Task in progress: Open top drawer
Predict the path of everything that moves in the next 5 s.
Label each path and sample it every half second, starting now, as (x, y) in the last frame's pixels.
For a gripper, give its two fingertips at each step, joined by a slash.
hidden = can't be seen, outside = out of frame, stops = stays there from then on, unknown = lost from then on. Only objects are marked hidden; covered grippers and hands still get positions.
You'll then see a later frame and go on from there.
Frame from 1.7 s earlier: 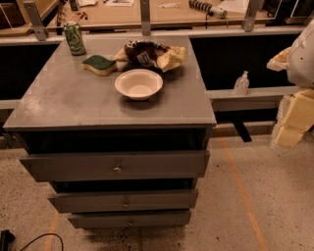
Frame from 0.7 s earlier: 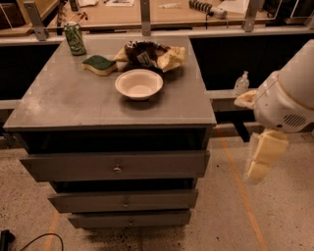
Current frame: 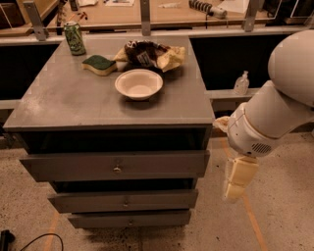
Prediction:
gray wooden drawer with knob: (118, 152) (118, 152) (118, 152) (118, 152) (118, 152) (118, 152) (118, 152) (118, 152) (117, 155) (116, 163) (115, 165)
robot gripper with yellow fingers: (214, 123)/(229, 200) (197, 134)/(211, 206) (184, 139)/(198, 208) (176, 141)/(189, 207) (171, 142)/(183, 205) (170, 140)/(179, 200) (170, 143)/(177, 197) (170, 148)/(175, 190) (171, 161)/(174, 178) (173, 171)/(176, 181) (174, 173)/(178, 179)

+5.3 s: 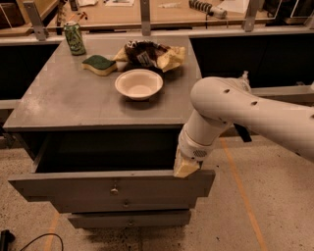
gray wooden drawer with knob: (115, 164) (115, 164) (115, 164) (115, 164) (115, 164) (115, 164) (115, 164) (115, 165) (114, 169) (113, 177) (112, 186)
robot gripper with yellow fingers: (175, 172)/(178, 176) (172, 159)/(176, 172) (170, 159)/(173, 163) (167, 159)/(170, 163) (165, 161)/(167, 166) (162, 163)/(164, 168) (159, 165)/(162, 169) (159, 169)/(161, 173) (158, 175)/(161, 179) (162, 186)/(164, 190) (162, 200)/(165, 205)

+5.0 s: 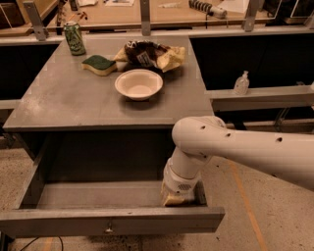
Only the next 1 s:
robot gripper with yellow fingers: (162, 200)/(165, 205) (166, 198)/(169, 203) (173, 186)/(176, 191)

